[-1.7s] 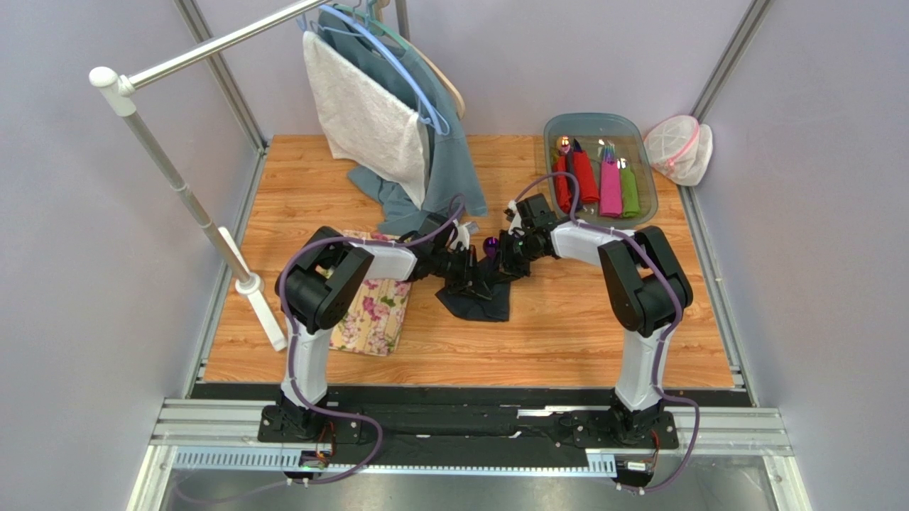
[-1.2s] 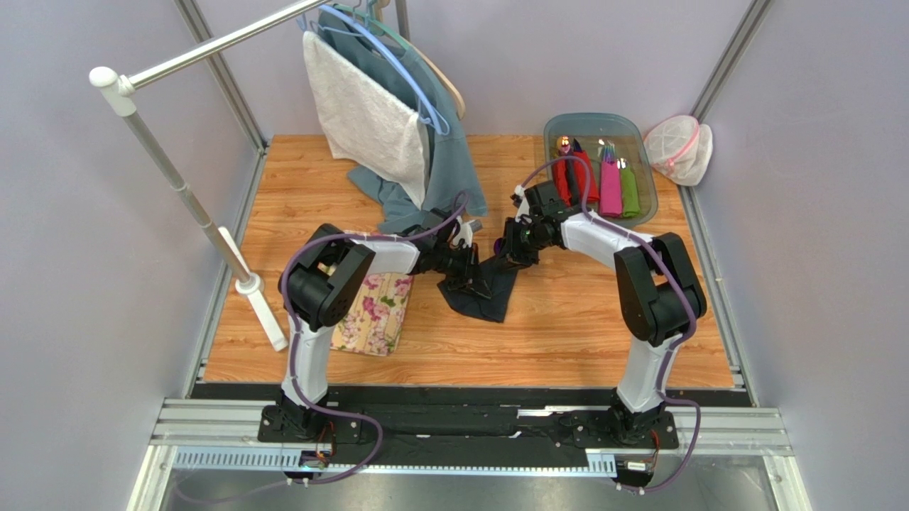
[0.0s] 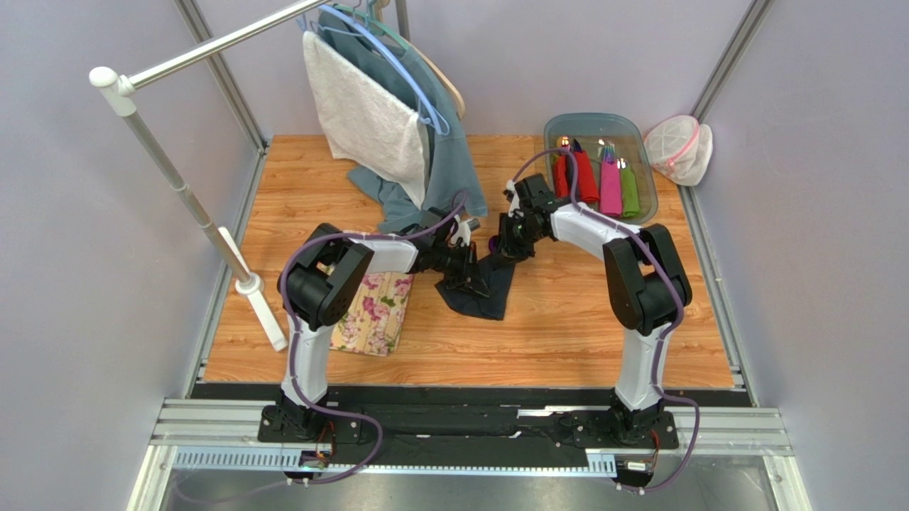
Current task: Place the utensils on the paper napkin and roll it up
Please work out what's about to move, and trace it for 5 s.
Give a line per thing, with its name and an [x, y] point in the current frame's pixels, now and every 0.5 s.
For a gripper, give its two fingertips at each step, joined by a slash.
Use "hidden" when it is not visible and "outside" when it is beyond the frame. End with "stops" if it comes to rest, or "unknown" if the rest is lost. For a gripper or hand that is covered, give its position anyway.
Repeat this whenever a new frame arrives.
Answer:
robot's right gripper: [494, 263]/[497, 263] [490, 236]/[491, 236] [477, 235]/[478, 235] [486, 240]/[487, 240] [497, 244]/[497, 244] [501, 248]/[504, 248] [513, 234]/[526, 236] [507, 241]/[511, 241] [499, 276]/[500, 276] [496, 277]/[496, 277] [488, 276]/[488, 276]

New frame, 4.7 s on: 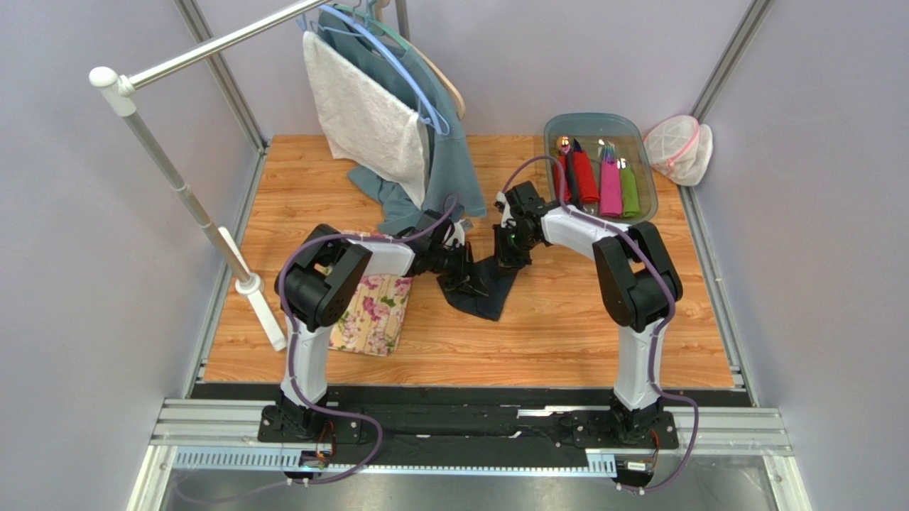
robot's left gripper: [486, 292]/[486, 292] [480, 293]/[482, 293] [487, 293]/[487, 293] [489, 294]/[489, 294] [489, 294]/[489, 294] [488, 294]/[490, 293] [440, 295]/[465, 295] [430, 295]/[456, 291] [464, 293]/[480, 290] [453, 296]/[468, 291] [449, 302]/[451, 301]

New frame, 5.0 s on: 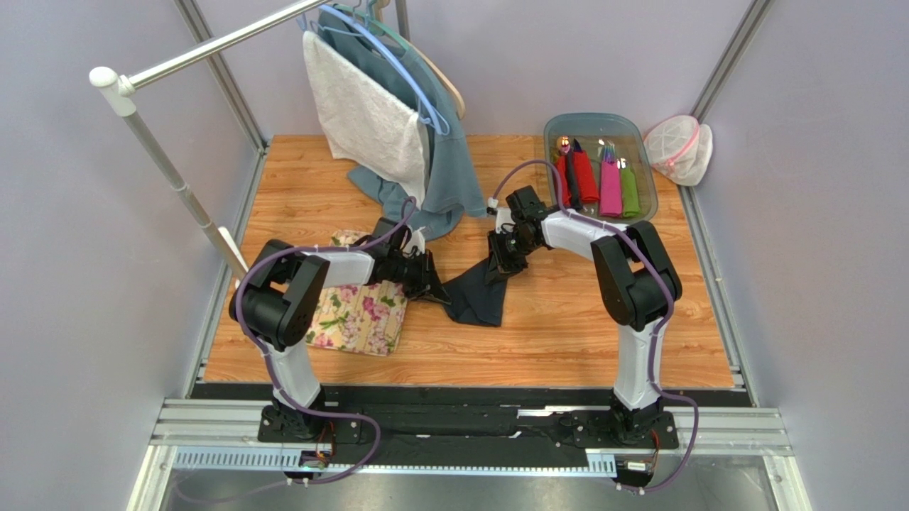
black paper napkin: [477, 294] [487, 294] [488, 294] [487, 293] [488, 292] [489, 292] [491, 293] [495, 294] [501, 297] stops
robot's left gripper: [450, 302]/[450, 301] [482, 297]/[482, 297] [488, 305]/[488, 305] [484, 305]/[484, 305] [484, 305]/[484, 305] [486, 306]/[486, 306] [494, 308]/[494, 308] [507, 306]/[507, 306] [515, 312]/[515, 312] [510, 316]/[513, 316] [509, 317]/[514, 317]
robot's right gripper: [487, 284]/[488, 284] [487, 284]/[488, 284] [487, 283]/[488, 283] [495, 271]/[496, 271] [499, 272]/[499, 272] [501, 276]/[501, 276] [499, 276]/[499, 276] [499, 276]/[499, 276] [498, 276]/[498, 276] [516, 267]/[520, 268] [509, 271]/[518, 274]

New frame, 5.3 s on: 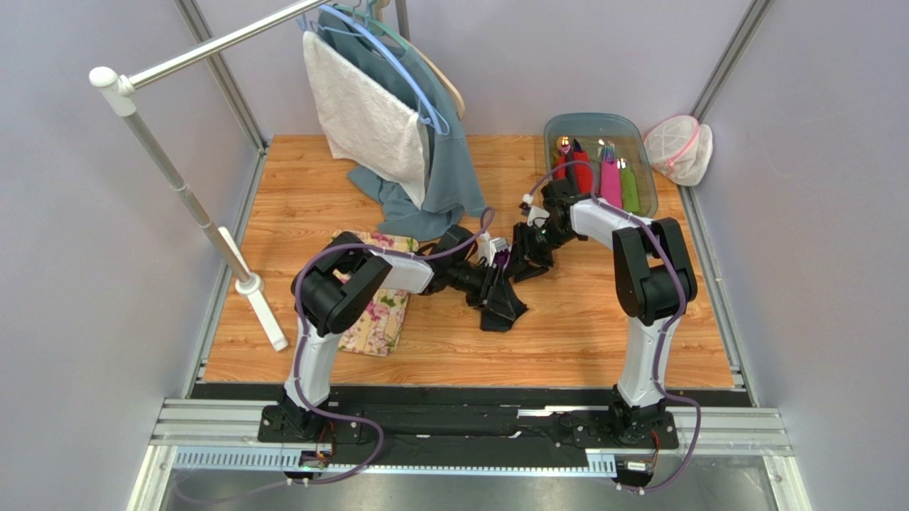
black paper napkin: [503, 298] [505, 298] [506, 298] [505, 298] [504, 299] [504, 299] [505, 299] [505, 297] [504, 291] [504, 280] [504, 274]
shiny purple spoon: [500, 285] [500, 285] [500, 284] [500, 284] [501, 284] [501, 284] [501, 284] [499, 282] [499, 274] [500, 263] [498, 254]
robot's left gripper: [509, 317]/[514, 317] [509, 317]/[514, 317] [507, 297]/[512, 298] [502, 321]/[502, 321] [499, 326]/[499, 326] [499, 326]/[499, 326] [501, 325]/[501, 325] [497, 314]/[499, 313] [471, 269]/[481, 271] [442, 223]/[469, 238] [441, 229]/[458, 246]
robot's right gripper: [505, 277]/[514, 280] [506, 286]/[506, 287] [508, 288]/[508, 288] [507, 288]/[507, 288] [506, 274]/[516, 276] [504, 278]/[515, 281] [500, 289]/[506, 291] [501, 289]/[501, 289] [502, 276]/[502, 276] [501, 269]/[501, 269] [497, 255]/[497, 255]

